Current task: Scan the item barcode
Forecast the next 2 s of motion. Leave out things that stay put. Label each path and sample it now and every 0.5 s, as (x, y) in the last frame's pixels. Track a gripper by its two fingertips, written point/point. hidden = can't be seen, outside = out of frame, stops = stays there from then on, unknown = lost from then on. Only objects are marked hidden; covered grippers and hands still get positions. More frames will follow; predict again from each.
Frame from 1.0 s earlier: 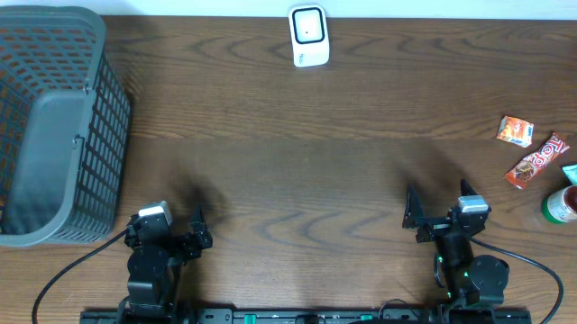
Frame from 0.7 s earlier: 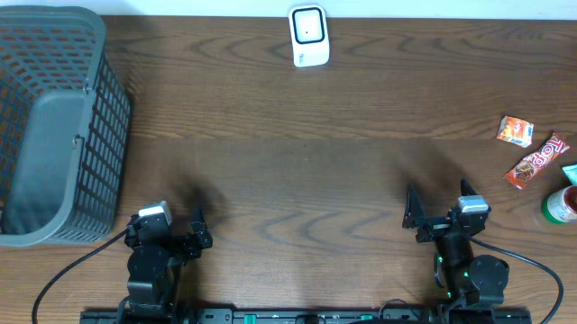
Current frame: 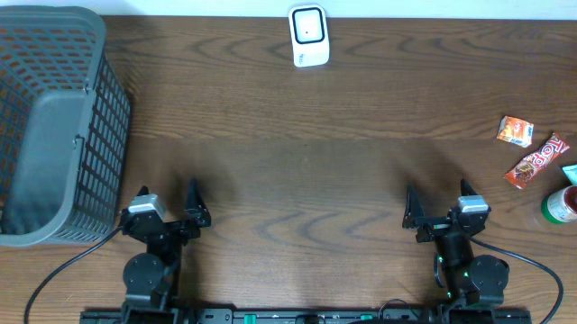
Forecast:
robot's left gripper: (148, 188)/(193, 180) (155, 186)/(201, 184) stops

